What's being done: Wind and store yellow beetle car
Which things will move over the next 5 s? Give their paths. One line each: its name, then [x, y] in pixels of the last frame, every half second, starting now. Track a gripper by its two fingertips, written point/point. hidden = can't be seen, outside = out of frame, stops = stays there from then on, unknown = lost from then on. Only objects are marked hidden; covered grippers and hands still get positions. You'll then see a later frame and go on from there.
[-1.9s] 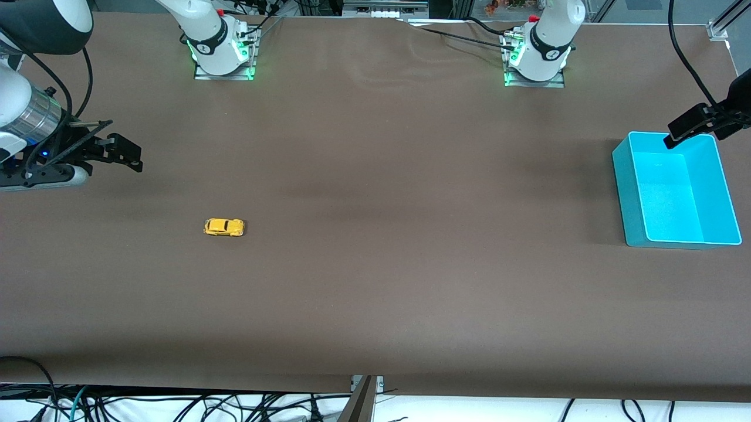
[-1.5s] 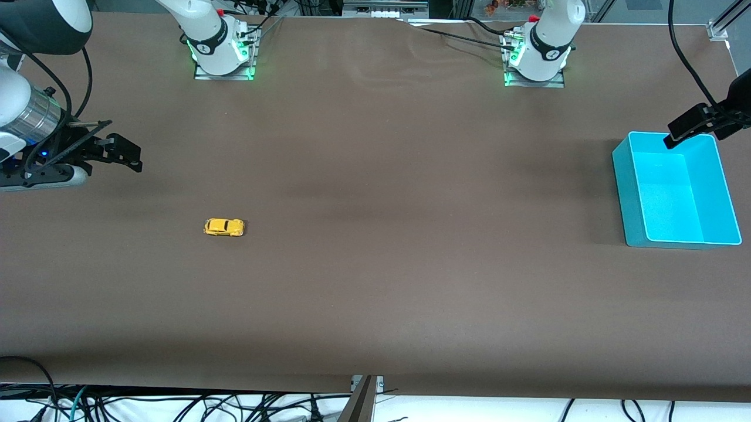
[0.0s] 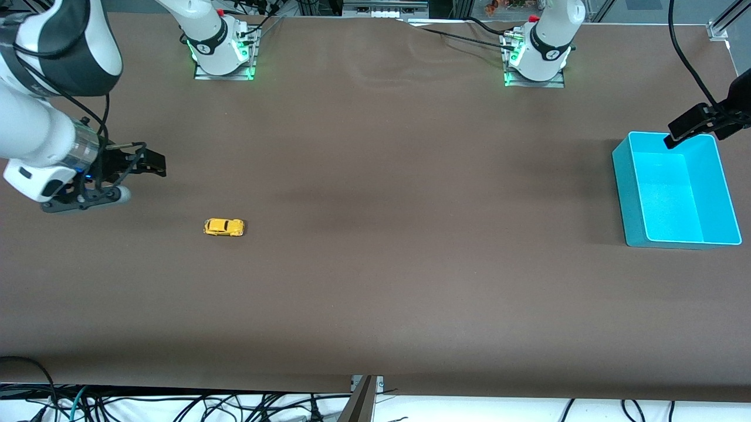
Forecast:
yellow beetle toy car: [224, 227] [224, 227] [224, 227] [224, 227] [224, 227] [224, 227] [224, 227] [223, 227] [213, 227] [195, 227] [180, 227]
robot's right gripper: [121, 180]/[162, 172] [153, 212]/[181, 187] [181, 238]/[195, 206] [208, 239]/[217, 209] [217, 237]/[223, 210] [219, 236]/[223, 214] [220, 232]/[223, 220] [219, 232]/[222, 220] [209, 233]/[213, 220] [192, 233]/[195, 220] [173, 233]/[176, 220]

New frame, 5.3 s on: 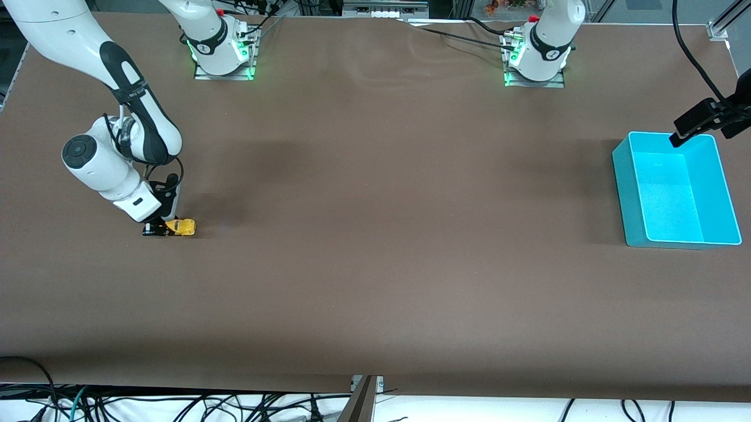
yellow beetle toy car: [175, 227] [263, 217] [352, 207] [435, 197] [498, 188] [541, 182] stops
robot's left gripper: [674, 142]/[722, 134] [675, 150]/[721, 140] [675, 150]/[722, 141] [676, 150]/[722, 141] [670, 152]/[716, 143] [679, 150]/[725, 141] [672, 162]/[711, 147] [632, 185]/[658, 164] [594, 201]/[603, 172] [557, 218]/[552, 189] [557, 212]/[546, 185]
robot's right gripper: [172, 233]/[174, 220] [176, 254]/[179, 224] [157, 265]/[166, 231] [146, 255]/[167, 221] [136, 239]/[171, 216] [127, 217]/[166, 204] [127, 214]/[167, 205] [90, 212]/[134, 205] [82, 189]/[128, 185] [72, 170]/[118, 170] [68, 165]/[114, 165]

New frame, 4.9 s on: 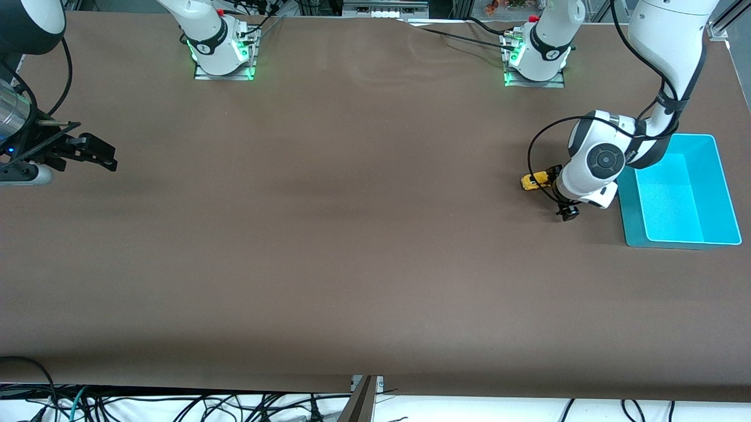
yellow beetle toy car: [540, 181] [539, 181] [537, 181] [537, 181] [538, 179] [561, 187] [640, 191] [686, 180] [672, 177] [663, 173] [654, 160]
robot's left gripper: [559, 212]/[548, 185] [562, 217]/[550, 190] [548, 204]/[537, 177] [535, 195]/[525, 168] [535, 186]/[530, 170] [559, 197]/[552, 181] [646, 200]/[637, 182] [685, 191]/[679, 172] [652, 194]/[646, 178] [659, 181]/[657, 165] [648, 166]/[649, 150]

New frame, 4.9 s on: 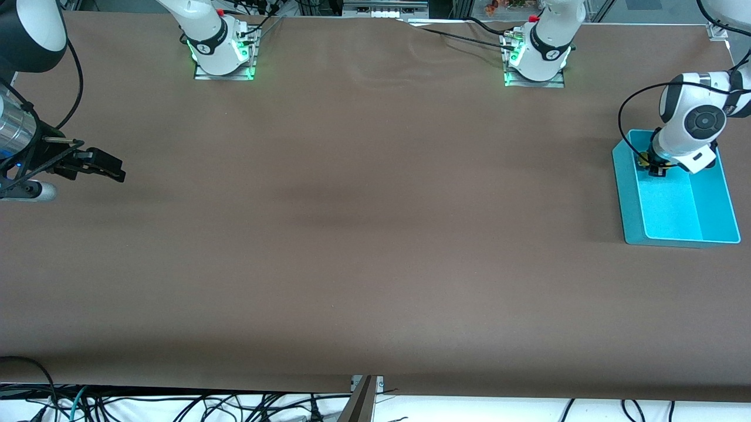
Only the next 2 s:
robot's left gripper: [650, 168]/[650, 152] [662, 178]/[664, 149] [700, 180]/[710, 145] [724, 183]/[747, 153] [677, 172]/[720, 157]

